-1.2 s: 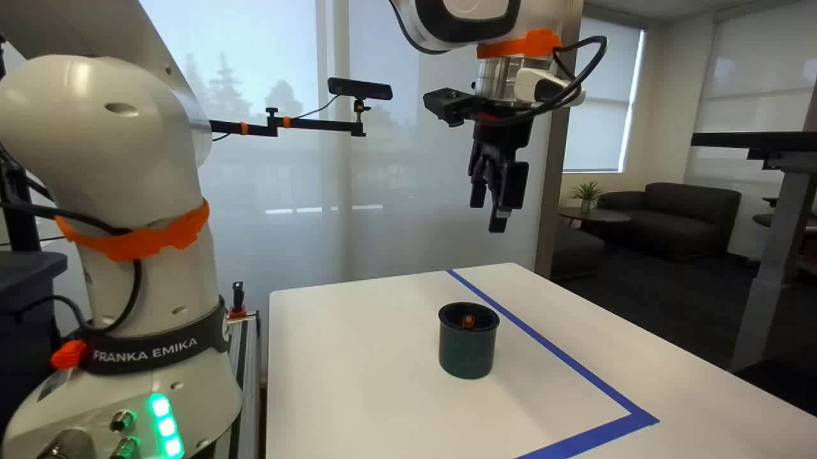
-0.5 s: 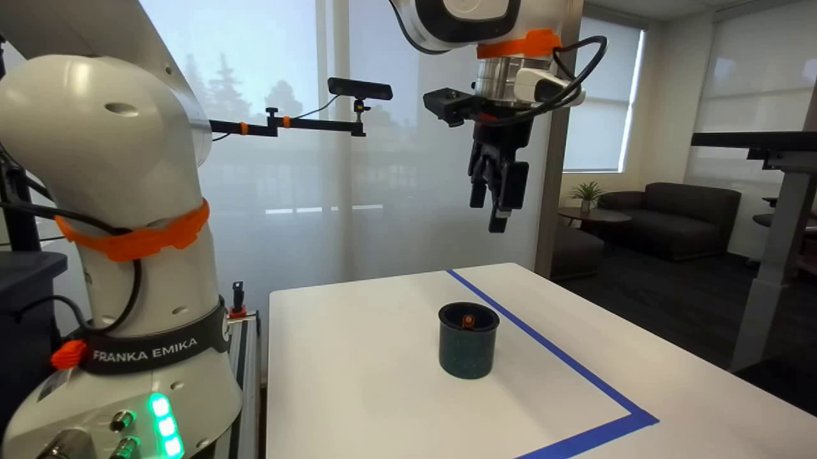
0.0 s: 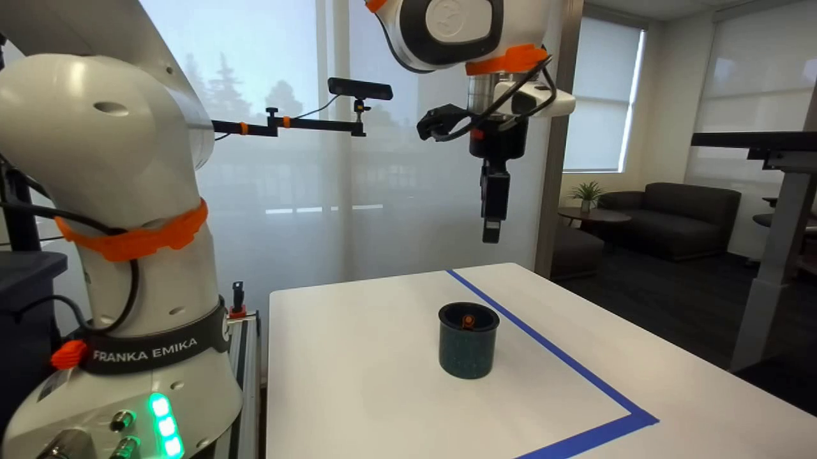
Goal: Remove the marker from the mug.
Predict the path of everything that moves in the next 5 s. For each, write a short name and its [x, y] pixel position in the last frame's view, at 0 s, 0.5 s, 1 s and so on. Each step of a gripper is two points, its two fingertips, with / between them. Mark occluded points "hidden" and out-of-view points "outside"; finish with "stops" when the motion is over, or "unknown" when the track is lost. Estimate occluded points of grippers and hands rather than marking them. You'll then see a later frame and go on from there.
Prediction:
gripper: [491, 242]/[487, 219] [474, 252]/[489, 230] [477, 256]/[498, 234] [477, 268]/[516, 250] [462, 281]/[513, 272] [447, 300]/[500, 299] [440, 309]/[491, 310] [440, 311]/[489, 313] [454, 308]/[488, 310] [460, 318]/[488, 321] [456, 327]/[483, 330]

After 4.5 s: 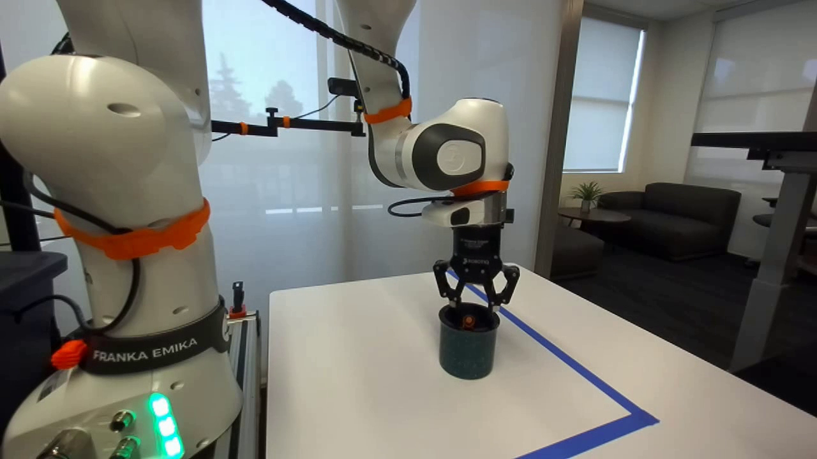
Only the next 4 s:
orange-capped marker: [471, 335] [471, 329] [471, 323] [475, 309] [502, 281] [539, 296] [526, 349] [539, 379] [550, 405]
gripper: [460, 319]/[488, 322] [457, 328]/[482, 331] [463, 331]/[474, 332] [464, 309]/[475, 310] [499, 275]/[511, 274] [538, 301]/[551, 300] [522, 357]/[535, 358] [516, 375]/[540, 380] [505, 375]/[566, 384]

